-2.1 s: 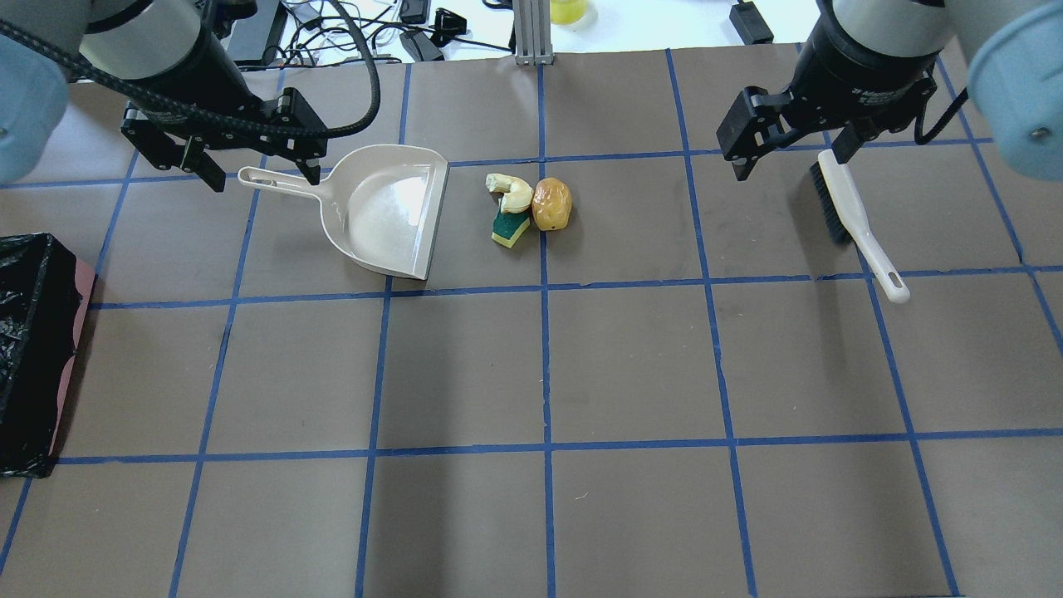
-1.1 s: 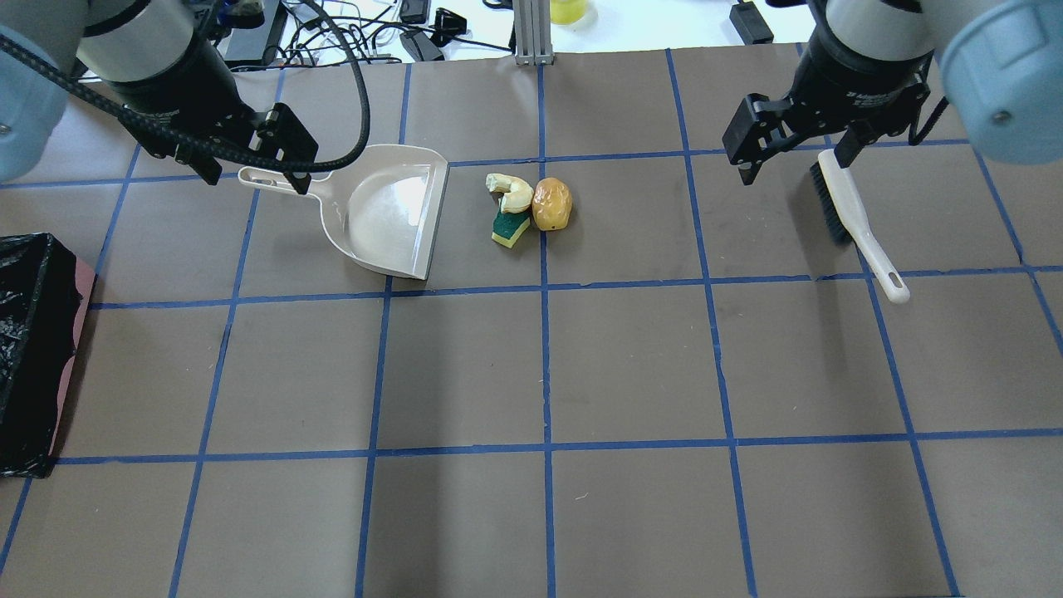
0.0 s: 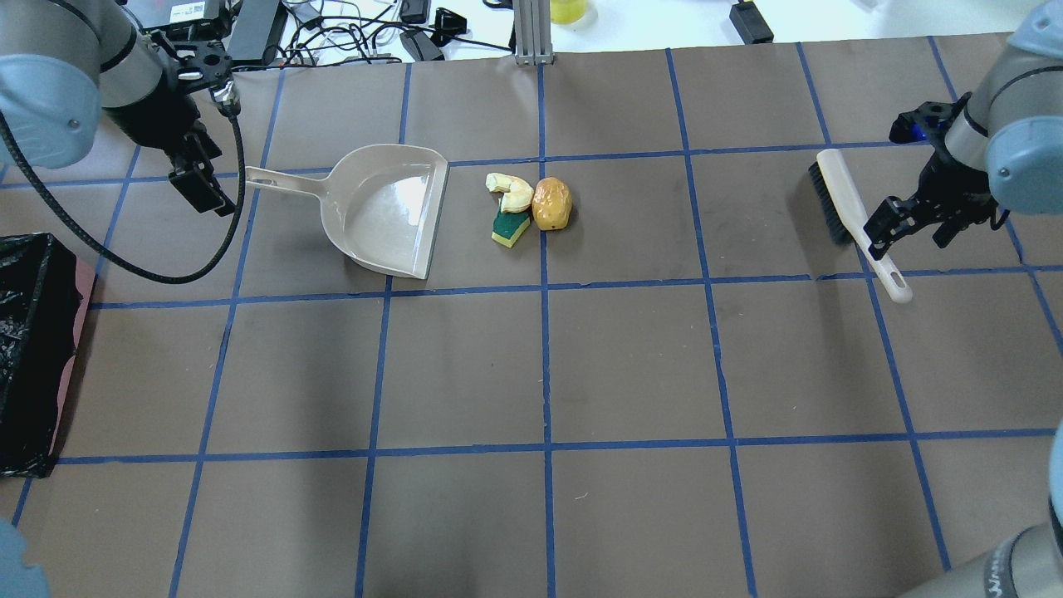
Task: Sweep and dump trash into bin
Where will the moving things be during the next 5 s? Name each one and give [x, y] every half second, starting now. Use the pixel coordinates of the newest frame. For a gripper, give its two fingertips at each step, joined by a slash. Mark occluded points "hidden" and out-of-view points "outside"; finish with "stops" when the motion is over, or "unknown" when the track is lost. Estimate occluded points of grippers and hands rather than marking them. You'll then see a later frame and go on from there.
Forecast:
white hand brush with black bristles: [852, 218] [852, 218] [852, 218] [852, 218] [852, 218] [852, 218] [841, 217] [820, 209] [745, 203] [681, 214] [616, 226]
robot's left gripper: [216, 163]/[230, 214] [243, 167]/[235, 217] [257, 160]/[243, 205] [271, 160]/[259, 204] [277, 169]/[267, 212] [278, 176]/[270, 213] [278, 183]/[273, 208] [277, 182]/[273, 198] [284, 184]/[281, 200] stops
robot's right gripper: [875, 255]/[935, 244] [869, 274]/[927, 263] [868, 284]/[917, 274] [868, 288]/[914, 278] [869, 292]/[908, 285] [872, 296]/[902, 290] [879, 294]/[896, 291] [854, 287]/[872, 284] [763, 280]/[783, 277] [652, 284]/[672, 282] [581, 308]/[600, 311]

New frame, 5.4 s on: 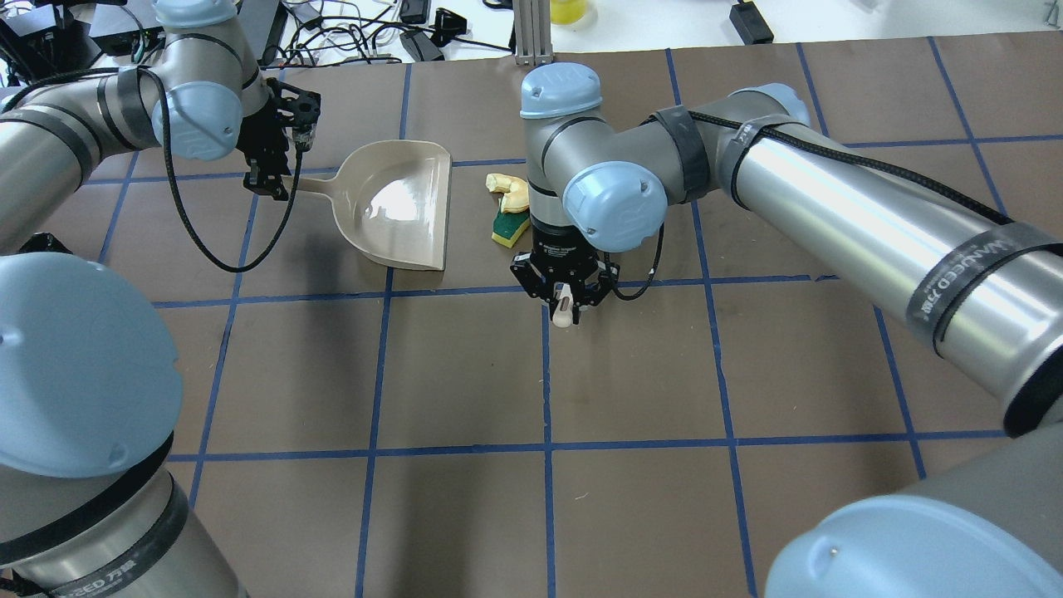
beige dustpan: [382, 201] [382, 201] [382, 201] [382, 201] [382, 201] [382, 201] [382, 201] [383, 200] [381, 194] [360, 188] [297, 192]
white hand brush with black bristles: [568, 234] [542, 234] [515, 234] [489, 234] [455, 234] [425, 234] [403, 234] [446, 220] [525, 191] [653, 171] [783, 180]
green and yellow sponge: [510, 228] [489, 229] [467, 230] [446, 231] hidden hidden hidden [400, 239] [399, 233] [381, 226] [311, 232]
orange-brown potato: hidden hidden hidden hidden hidden hidden hidden [392, 199] [389, 194] [369, 188] [300, 192]
pale yellow curved food piece: [510, 191] [487, 193] [465, 194] [442, 196] hidden hidden hidden [415, 166] [415, 160] [398, 152] [337, 153]
robot's left gripper: [286, 186]/[283, 202] [286, 185]/[282, 201] [286, 185]/[283, 201] [287, 185]/[283, 201] [288, 185]/[284, 201] [288, 185]/[285, 201] [289, 186]/[285, 202] [289, 185]/[285, 201] [291, 183]/[288, 199] [269, 181]/[266, 197] [203, 182]/[198, 199]
robot's right gripper: [555, 317]/[574, 320] [527, 306]/[545, 309] [499, 314]/[517, 316] [474, 319]/[492, 321] [449, 322]/[466, 323] [422, 319]/[440, 320] [401, 320]/[420, 321] [430, 308]/[449, 308] [515, 275]/[534, 275] [657, 241]/[678, 242] [807, 259]/[828, 259]

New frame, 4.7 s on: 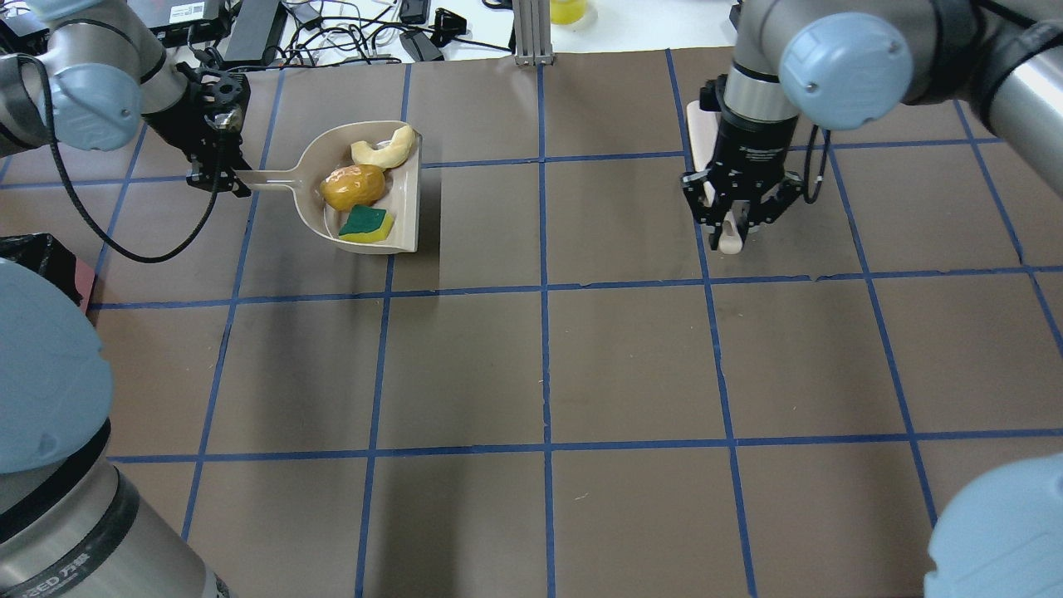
beige dustpan: [345, 186] [269, 195] [167, 213] [80, 237] [3, 266] hidden hidden hidden hidden hidden hidden
white hand brush with black bristles: [711, 171] [825, 185] [863, 194] [864, 205] [860, 213] [859, 214] [854, 219] [849, 226] stops
green and yellow sponge: [367, 224] [278, 236] [172, 257] hidden hidden hidden hidden hidden hidden [3, 364] [3, 364]
orange-brown potato: [354, 186] [269, 195] [168, 212] hidden hidden hidden hidden hidden hidden hidden hidden
pale yellow curved food piece: [384, 149] [310, 156] [221, 172] [118, 205] [12, 254] hidden hidden hidden hidden hidden hidden
robot's left gripper: [250, 181]/[246, 198] [170, 185]/[164, 203] [50, 199]/[40, 218] outside outside outside outside outside outside outside outside
robot's right gripper: [715, 247]/[735, 247] [849, 261]/[870, 260] [888, 272]/[907, 272] [885, 285]/[904, 284] [882, 287]/[901, 287] [880, 289]/[899, 288] [878, 288]/[899, 288] [870, 287]/[905, 286] [874, 263]/[926, 261] [896, 209]/[968, 205] [920, 186]/[1002, 181]

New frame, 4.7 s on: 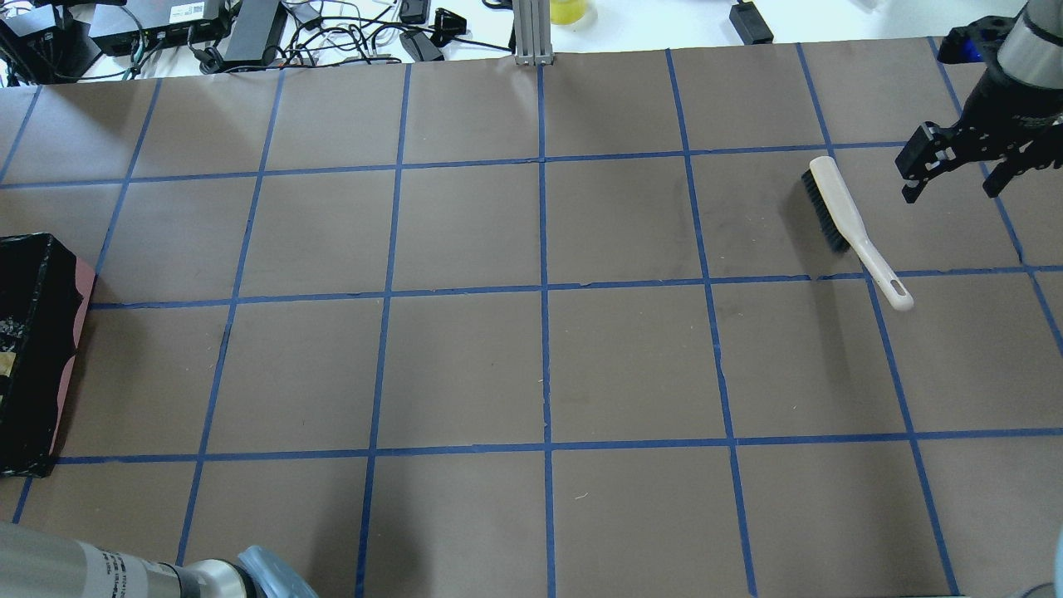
beige dustpan: hidden hidden hidden hidden hidden hidden hidden hidden [209, 185] [310, 165] [359, 172]
robot's left gripper: outside outside outside outside outside outside outside outside [91, 143]/[82, 167] [214, 158]/[210, 178] [261, 162]/[259, 180]
robot's right gripper: [908, 199]/[984, 194] [915, 172]/[1000, 166] [855, 146]/[949, 144] [792, 149]/[892, 150] [757, 141]/[859, 142] [747, 142]/[848, 143] [753, 142]/[858, 144] [748, 141]/[852, 144] [747, 147]/[849, 143] [743, 163]/[842, 158] [742, 166]/[841, 163]

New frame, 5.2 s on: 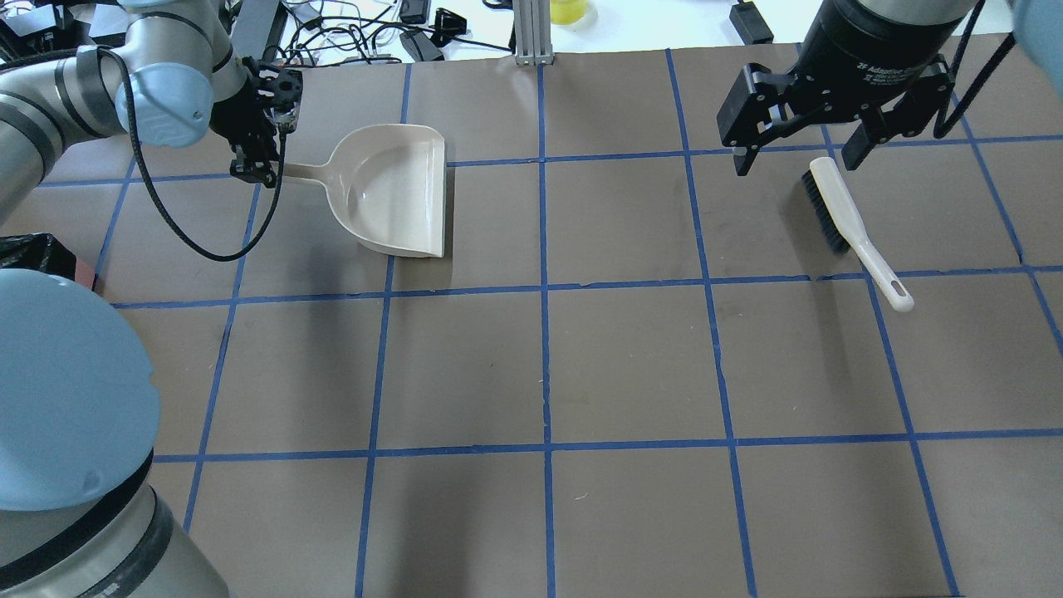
beige dustpan: [375, 186] [379, 203] stops
robot's left gripper: [278, 172]/[275, 189] [282, 183]/[277, 199] [284, 185]/[280, 202] [288, 170]/[280, 205] [301, 145]/[297, 182] [297, 133]/[300, 174] [283, 172]/[310, 219] [253, 200]/[313, 235] [234, 195]/[314, 206] [220, 203]/[307, 204] [218, 202]/[305, 202]

